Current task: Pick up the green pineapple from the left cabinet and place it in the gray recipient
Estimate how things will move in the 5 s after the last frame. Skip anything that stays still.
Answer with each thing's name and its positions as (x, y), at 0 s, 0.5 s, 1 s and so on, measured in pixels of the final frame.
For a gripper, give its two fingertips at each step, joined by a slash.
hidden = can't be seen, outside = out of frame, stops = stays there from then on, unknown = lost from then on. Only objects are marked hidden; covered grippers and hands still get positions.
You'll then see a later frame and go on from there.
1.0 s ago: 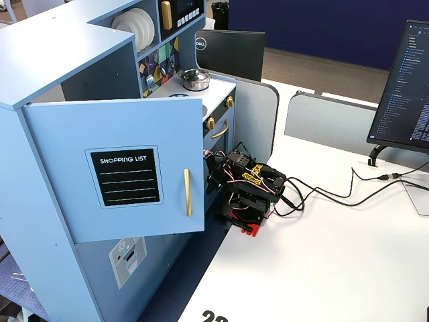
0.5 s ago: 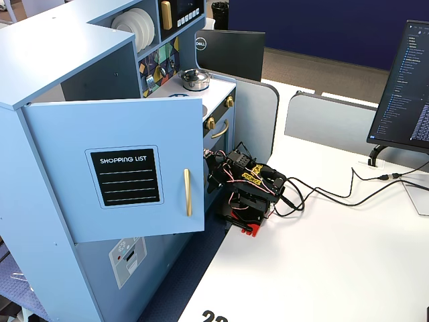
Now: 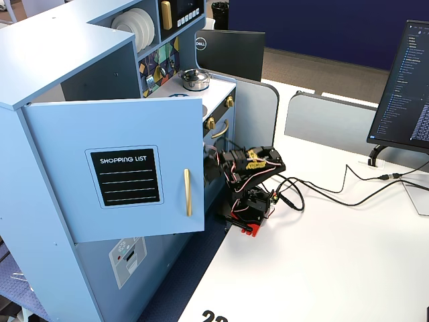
green toy pineapple: hidden hidden hidden hidden hidden hidden hidden (186, 91) (163, 98) hidden hidden
black robot gripper: (182, 186)/(180, 180) (170, 182)/(168, 173) (159, 178)/(157, 166) (147, 174)/(146, 159) (140, 169)/(139, 160) (155, 164)/(155, 155) (180, 136)/(183, 128) (178, 97)/(185, 91) (158, 107)/(165, 101) (157, 120)/(165, 109) (181, 137)/(184, 129)

